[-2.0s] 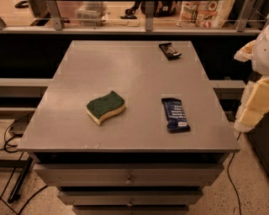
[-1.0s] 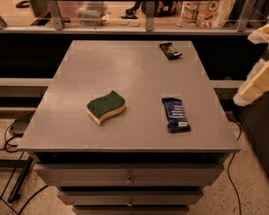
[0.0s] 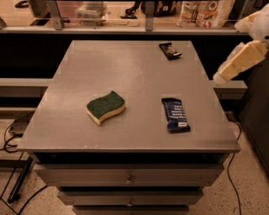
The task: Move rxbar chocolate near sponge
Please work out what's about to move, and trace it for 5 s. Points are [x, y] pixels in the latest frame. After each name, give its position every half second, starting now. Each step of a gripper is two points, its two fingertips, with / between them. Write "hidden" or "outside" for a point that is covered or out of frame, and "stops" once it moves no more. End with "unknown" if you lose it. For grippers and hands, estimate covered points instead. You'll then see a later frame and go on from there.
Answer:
robot gripper with yellow fingers: [216, 79]/[236, 27] [189, 71]/[211, 28] [171, 62]/[194, 30] [159, 56]/[183, 32] [155, 54]/[182, 33] [152, 52]/[180, 35] [150, 51]/[178, 37] [153, 53]/[178, 40] [152, 56]/[177, 43] [161, 54]/[174, 46] [166, 53]/[172, 48]

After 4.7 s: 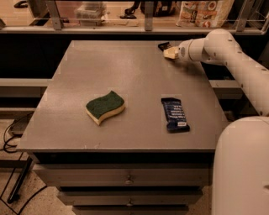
black rxbar chocolate bar: [169, 50] [170, 50] [170, 50] [166, 46] [157, 34] [150, 31] [143, 28] [137, 31] [132, 47] [128, 63] [127, 74]
robot gripper with yellow fingers: [165, 53]/[172, 48] [167, 52]/[172, 49] [167, 52]/[171, 49] [165, 48]/[169, 45] [158, 36]/[162, 33] [151, 33]/[155, 29] [145, 29]/[149, 25] [139, 32]/[143, 28] [135, 48]/[139, 43] [131, 64]/[135, 59] [127, 75]/[134, 68]

